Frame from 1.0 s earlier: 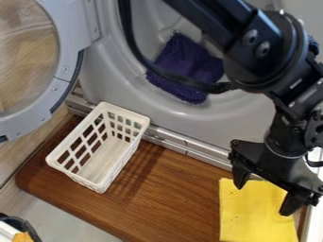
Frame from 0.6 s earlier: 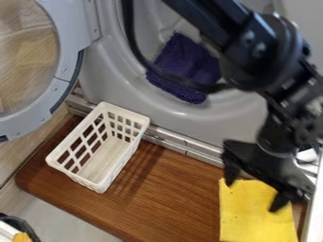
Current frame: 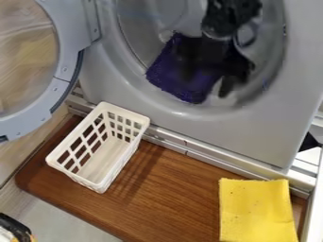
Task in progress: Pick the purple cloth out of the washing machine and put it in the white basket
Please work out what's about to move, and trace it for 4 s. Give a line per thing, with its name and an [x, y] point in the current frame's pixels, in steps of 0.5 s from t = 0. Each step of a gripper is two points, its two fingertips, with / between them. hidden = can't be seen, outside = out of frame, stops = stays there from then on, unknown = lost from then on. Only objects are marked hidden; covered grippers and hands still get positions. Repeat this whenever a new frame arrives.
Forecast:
purple cloth: [185, 69] [184, 69] [183, 71] [182, 72] [180, 74] [174, 75] [120, 119] [95, 137] [111, 149]
black robot gripper: [186, 81]/[222, 97] [177, 63]/[206, 78] [179, 70]/[201, 81] [181, 77]/[197, 85] [184, 84]/[192, 89] [179, 80]/[186, 84] [124, 122]/[132, 125] [94, 136]/[103, 139] [100, 132]/[116, 135]

